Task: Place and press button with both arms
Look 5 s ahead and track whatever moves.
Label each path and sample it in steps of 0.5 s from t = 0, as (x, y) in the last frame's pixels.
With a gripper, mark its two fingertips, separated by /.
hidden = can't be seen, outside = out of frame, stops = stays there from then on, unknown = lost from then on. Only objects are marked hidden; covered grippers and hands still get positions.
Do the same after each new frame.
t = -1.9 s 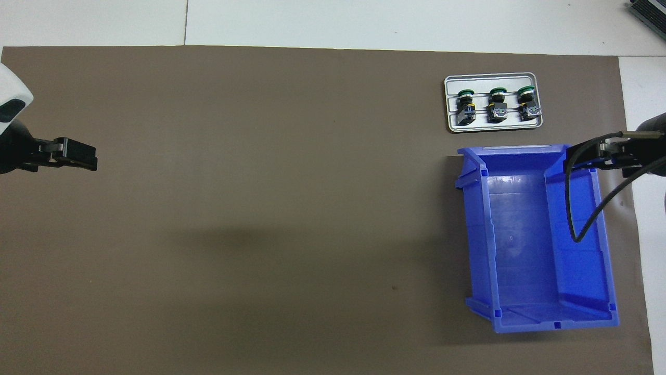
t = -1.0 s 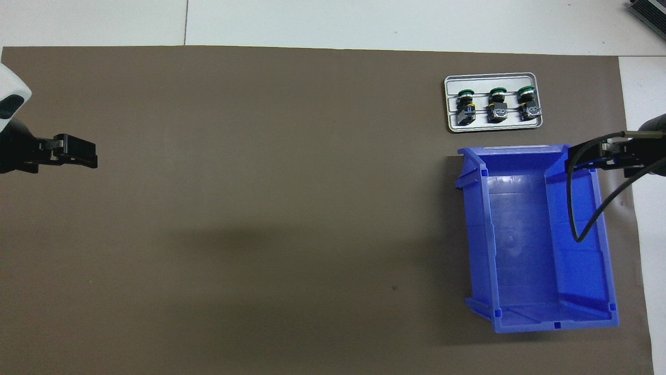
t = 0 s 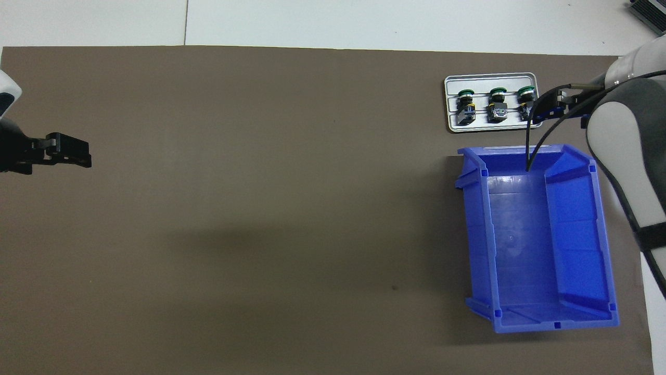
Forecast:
green-capped push button: (497, 105) (497, 105) (497, 105) (497, 105) (497, 105) (501, 101) (504, 92) (489, 91) hidden hidden hidden
robot's right gripper: (580, 121)/(535, 117) (544, 98)/(506, 95) (525, 99)/(491, 98) (522, 100)/(489, 100) (513, 107)/(484, 107) (506, 107)/(491, 107) (518, 97)/(503, 93) (476, 106)/(462, 96) (400, 137)/(392, 121) (339, 170)/(335, 153) (302, 197)/(301, 180)

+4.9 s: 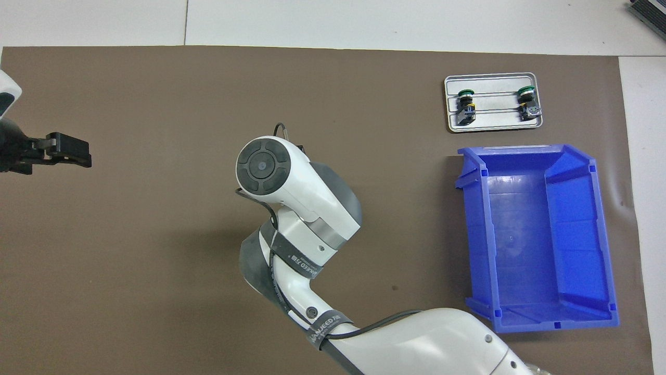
robot's left gripper: (84, 160)/(27, 167) (84, 160)/(27, 167) (84, 160)/(27, 167) (87, 160)/(30, 167) (122, 156)/(68, 147) (189, 177)/(149, 145) (269, 209)/(249, 169) (272, 218)/(262, 176) (291, 222)/(285, 183) (302, 225)/(296, 189) (304, 225)/(297, 190)
robot's right gripper: (308, 192)/(306, 175) (290, 197)/(290, 180) (288, 211)/(287, 195) (284, 224)/(283, 190) (307, 204)/(305, 164) (379, 192)/(368, 149) (472, 189)/(444, 150) (563, 179)/(518, 154) (598, 166)/(546, 157) (614, 165)/(559, 160) (613, 169)/(558, 167)

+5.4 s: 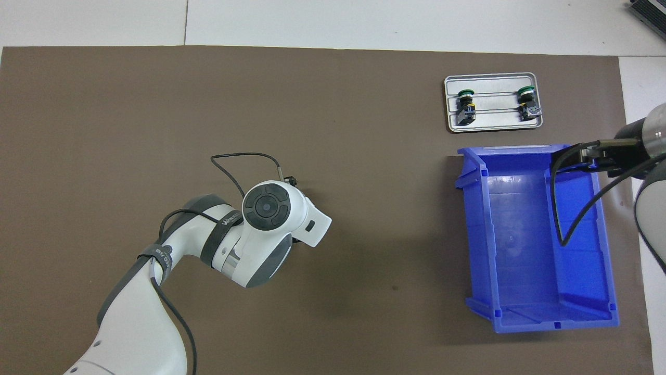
green-capped push button: hidden hidden hidden hidden hidden (218, 156) (228, 171) (238, 187) (251, 196) (268, 201) (274, 209)
robot's left gripper: (302, 223)/(296, 193) (302, 217)/(298, 197) (301, 211)/(298, 199) (293, 189)/(289, 177) (262, 161)/(256, 149) (213, 162)/(209, 150) (214, 182)/(210, 170) (233, 196)/(229, 185) (271, 200)/(265, 188) (278, 200)/(272, 189) (284, 210)/(279, 198)

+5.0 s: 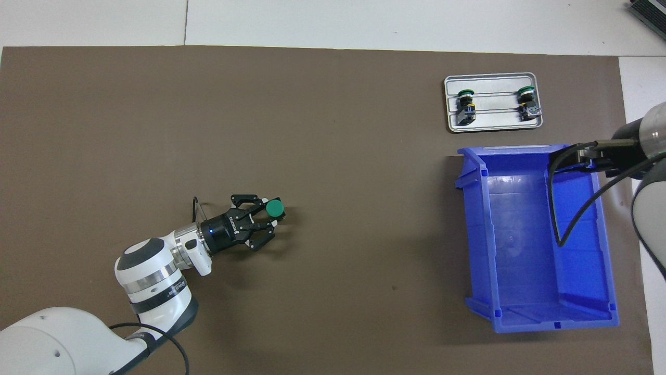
robot's left gripper: (284, 210)/(279, 198) (283, 219)/(272, 193) (281, 226)/(267, 194) (278, 235)/(264, 203) (220, 213)/(206, 185) (173, 136)/(162, 114) (154, 99)/(149, 87) (178, 107)/(163, 97) (214, 140)/(187, 132) (261, 175)/(239, 171) (264, 196)/(264, 196)

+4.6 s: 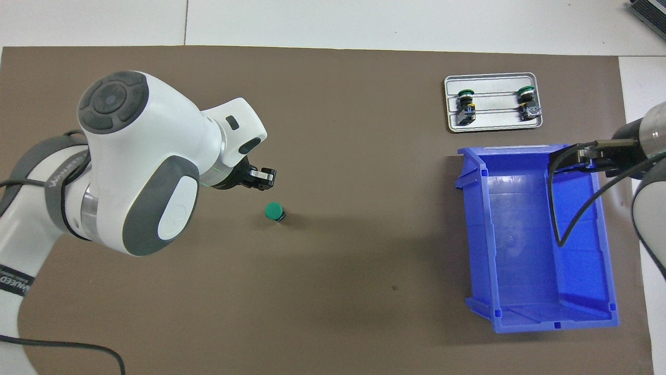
robot's left gripper: (264, 182)/(248, 179) (266, 198)/(265, 198) (269, 203)/(269, 203) (274, 209)/(273, 208) (272, 206)/(271, 206) (224, 181)/(217, 180) (140, 168)/(131, 168) (96, 163)/(75, 163) (100, 163)/(45, 163) (96, 163)/(41, 164) (88, 167)/(31, 165)
robot's right gripper: (607, 171)/(552, 170) (607, 171)/(552, 170) (607, 171)/(552, 170) (607, 171)/(552, 170) (607, 171)/(552, 170) (607, 171)/(552, 170) (611, 176)/(556, 174) (557, 176)/(503, 173) (427, 193)/(381, 181) (337, 206)/(299, 188) (301, 213)/(268, 196)

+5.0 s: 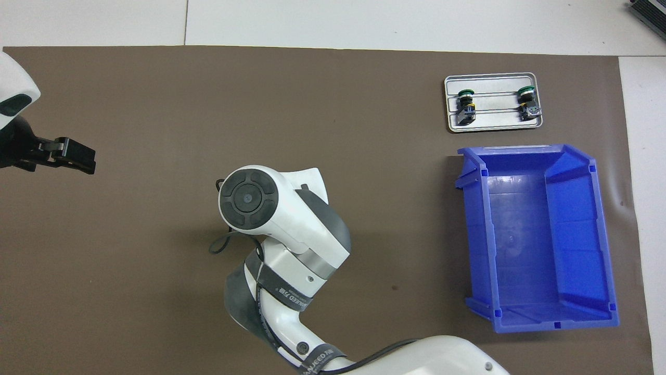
robot's right gripper: (303, 213)/(270, 195) (286, 208)/(255, 193) (290, 216)/(260, 202) (287, 214)/(266, 204) (288, 203)/(272, 195) (365, 171)/(347, 161) (477, 171)/(456, 164) (543, 179)/(521, 178) (535, 166)/(515, 168) (521, 158)/(503, 160) (522, 160)/(504, 162)

